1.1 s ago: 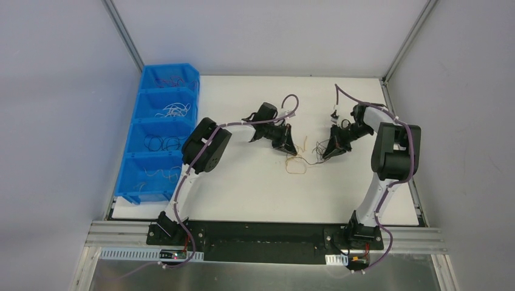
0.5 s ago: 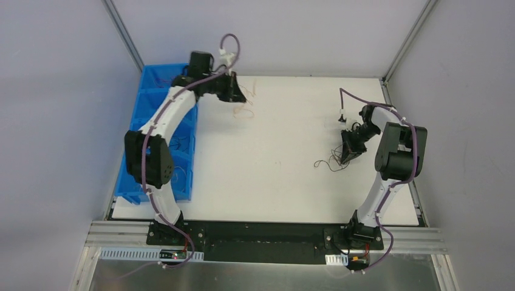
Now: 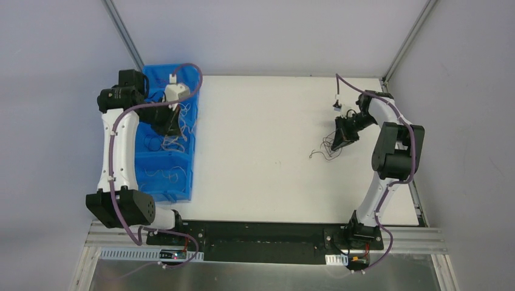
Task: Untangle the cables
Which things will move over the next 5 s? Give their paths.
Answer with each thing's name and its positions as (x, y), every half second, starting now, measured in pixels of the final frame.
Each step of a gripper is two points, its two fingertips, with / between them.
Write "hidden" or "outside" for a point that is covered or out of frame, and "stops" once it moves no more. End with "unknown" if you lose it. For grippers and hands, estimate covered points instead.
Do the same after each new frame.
thin orange cable: (179, 134) (171, 170) (167, 180) stops
thin black cable: (326, 148) (311, 143) (291, 137) (277, 138) (278, 139) (292, 136) (299, 129) (271, 120) (248, 103) (211, 86) (172, 115)
thin dark red cable: (330, 144) (315, 138) (294, 129) (280, 129) (277, 128) (251, 120) (171, 100) (169, 82) hidden hidden (169, 82)
robot's left gripper: (182, 132)/(182, 133) (163, 166)/(167, 173) (226, 118)/(235, 134) (269, 124)/(275, 133) (269, 127)/(269, 128) (222, 116)/(223, 117) (198, 108)/(204, 111) (263, 117)/(272, 123) (268, 117)/(269, 117) (214, 88)/(215, 88) (155, 109)/(156, 110)
robot's right gripper: (332, 149)/(332, 149) (316, 144)/(316, 144) (292, 136)/(292, 136) (279, 135)/(279, 135) (278, 137)/(278, 137) (290, 134)/(290, 134) (300, 130)/(300, 130) (273, 118)/(273, 118) (272, 120)/(273, 120) (298, 134)/(302, 135) (294, 134)/(306, 136)

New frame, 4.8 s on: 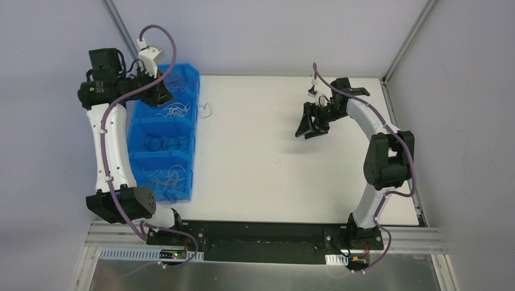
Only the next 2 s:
thin black cable: (185, 98) (160, 132) (168, 142) stops
robot's left gripper: (174, 95)/(175, 96) (147, 128)/(148, 128) (140, 131)/(157, 140) (165, 92)/(187, 97) (183, 96)/(206, 98)
robot's right gripper: (296, 136)/(304, 137) (295, 135)/(307, 137) (297, 136)/(308, 139) (307, 111)/(320, 114) (311, 106)/(326, 112)

